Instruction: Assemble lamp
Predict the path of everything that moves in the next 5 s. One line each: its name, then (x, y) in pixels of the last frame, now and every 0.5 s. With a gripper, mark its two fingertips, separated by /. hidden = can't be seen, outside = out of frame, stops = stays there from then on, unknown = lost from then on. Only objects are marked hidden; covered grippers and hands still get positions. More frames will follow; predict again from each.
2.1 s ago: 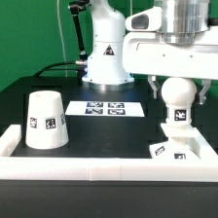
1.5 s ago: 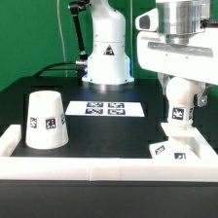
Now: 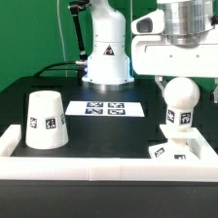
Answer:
gripper: (172, 98)/(210, 101) (164, 102)/(205, 98) (165, 105)/(199, 97) (173, 108)/(190, 97) (182, 109)/(186, 97) (184, 108)/(181, 96) (183, 107)/(181, 97) (173, 106)/(188, 99) (169, 104)/(197, 100) (164, 103)/(198, 102) (163, 102)/(197, 104)

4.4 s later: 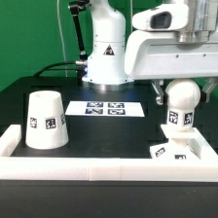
gripper: (166, 103)/(198, 102) (163, 102)/(197, 104) (166, 101)/(197, 105) (172, 100)/(192, 108) (178, 100)/(191, 108) (173, 94)/(205, 98) (167, 96)/(207, 95) (163, 99)/(203, 93) (165, 101)/(197, 93) (181, 105)/(191, 95) (189, 108)/(184, 98)

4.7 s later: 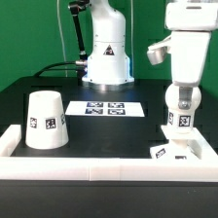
gripper: (184, 106)/(188, 96) (189, 109)/(180, 98) (186, 108)/(178, 100) (177, 108)/(179, 100) (171, 107)/(188, 101) (168, 106)/(194, 102) (166, 105)/(199, 104) (163, 104)/(198, 105) (166, 102)/(195, 106) (177, 100)/(195, 107) (180, 99)/(197, 108)

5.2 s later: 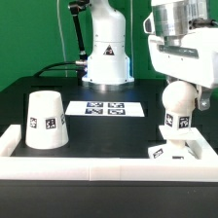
white light bulb: (179, 106) (179, 106) (179, 106) (179, 106) (179, 106) (179, 106) (179, 106) (178, 106) (179, 105) (180, 104) (172, 103)
white lamp base: (176, 150) (176, 150) (176, 150) (176, 150) (176, 150) (176, 150) (176, 150) (175, 149) (174, 148) (170, 146) (166, 146)
gripper: (179, 99)/(200, 107) (168, 99)/(203, 101) (162, 102)/(203, 99) (160, 106)/(194, 98) (165, 107)/(187, 98) (183, 109)/(182, 99) (187, 109)/(176, 99) (184, 109)/(176, 100) (178, 108)/(186, 100) (171, 105)/(191, 100) (166, 104)/(192, 101)

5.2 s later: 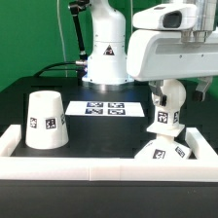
white conical lampshade: (47, 121) (47, 121) (47, 121) (47, 121) (47, 121) (47, 121) (47, 121) (48, 120) (52, 120) (64, 117) (85, 110)
gripper: (163, 105)/(194, 101) (157, 92)/(186, 89) (116, 87)/(146, 83) (111, 88)/(142, 84) (74, 85)/(104, 82) (65, 88)/(94, 85) (52, 92)/(82, 88) (50, 100)/(78, 94) (52, 102)/(73, 97) (65, 100)/(67, 99) (90, 97)/(92, 96)

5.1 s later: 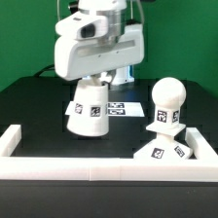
white conical lampshade: (90, 109) (106, 99) (104, 100) (127, 63) (137, 51) (151, 44) (168, 50) (170, 69) (168, 84) (168, 99) (166, 104)
gripper: (100, 92)/(101, 91) (117, 79)/(119, 79) (115, 80)/(117, 80) (137, 44)/(139, 43) (149, 32)/(151, 31) (165, 18)/(167, 17) (186, 28)/(188, 28) (182, 53)/(183, 52) (180, 59)/(182, 58) (178, 75)/(179, 74) (177, 77)/(184, 73)

